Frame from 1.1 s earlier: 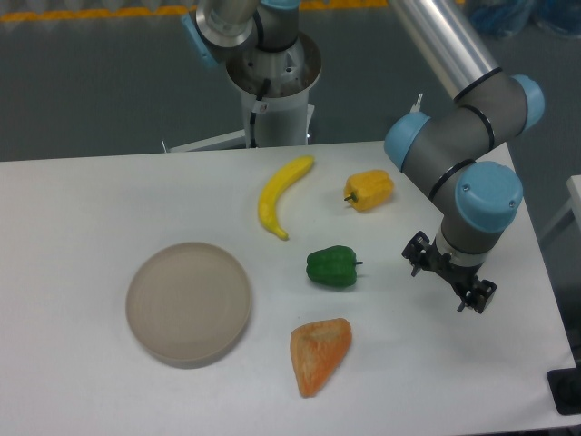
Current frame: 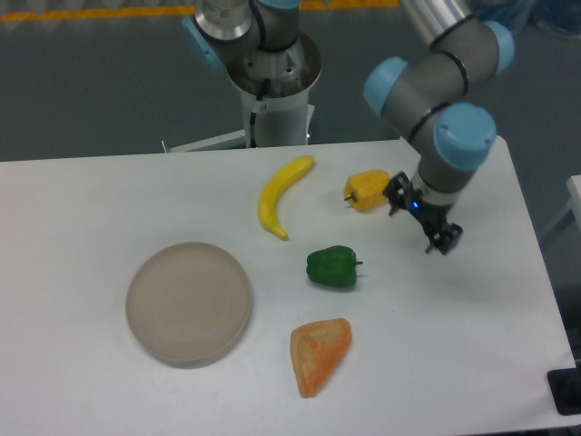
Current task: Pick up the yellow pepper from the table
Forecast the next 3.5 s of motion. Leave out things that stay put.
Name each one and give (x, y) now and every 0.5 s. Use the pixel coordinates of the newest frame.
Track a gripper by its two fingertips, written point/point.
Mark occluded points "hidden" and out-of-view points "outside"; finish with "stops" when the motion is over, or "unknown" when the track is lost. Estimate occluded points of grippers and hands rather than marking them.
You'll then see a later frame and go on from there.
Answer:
yellow pepper: (369, 190) (368, 190) (366, 191) (363, 190) (373, 197) (395, 223) (419, 262) (423, 275)
gripper: (430, 249)/(396, 215) (390, 211)/(363, 176) (374, 193)/(349, 159) (376, 201)/(351, 168) (384, 201)/(375, 190) (419, 214)/(409, 204) (442, 269)/(427, 257) (434, 279)/(425, 272)

